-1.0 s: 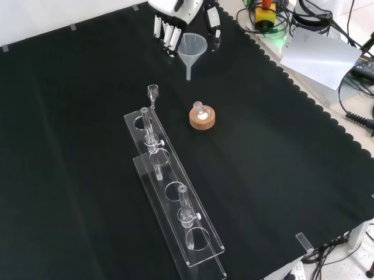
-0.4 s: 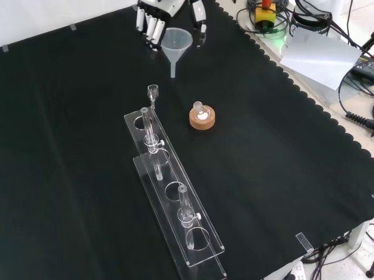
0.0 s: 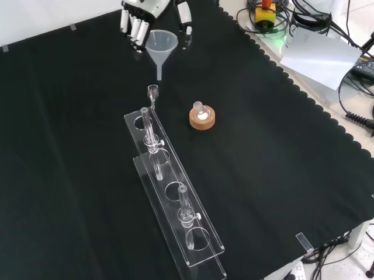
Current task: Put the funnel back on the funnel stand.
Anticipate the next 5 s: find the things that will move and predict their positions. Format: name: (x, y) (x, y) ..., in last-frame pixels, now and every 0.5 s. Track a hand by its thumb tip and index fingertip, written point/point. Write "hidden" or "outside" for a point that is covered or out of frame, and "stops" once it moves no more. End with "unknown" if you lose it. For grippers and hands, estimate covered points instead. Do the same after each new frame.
translucent plastic funnel: (161, 50) (147, 56) (143, 67) (141, 75) (139, 82) (140, 88) (140, 93) (139, 98) (137, 102) (138, 108) (142, 116)
white five-fingered robot hand: (185, 47)/(138, 57) (172, 54)/(124, 63) (168, 64)/(120, 75) (167, 72)/(118, 84) (165, 79)/(117, 91) (165, 84)/(118, 98) (165, 89)/(119, 104) (163, 94)/(117, 109) (161, 99)/(115, 115) (160, 101)/(113, 118) (162, 97)/(110, 117)

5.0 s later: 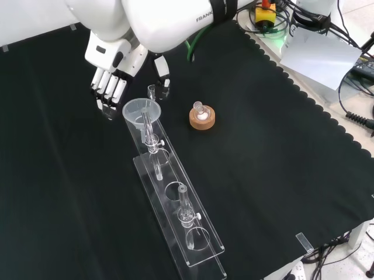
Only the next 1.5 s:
white five-fingered robot hand: (162, 97)/(110, 117) (173, 81)/(118, 95) (186, 57)/(134, 64) (200, 37)/(153, 39)

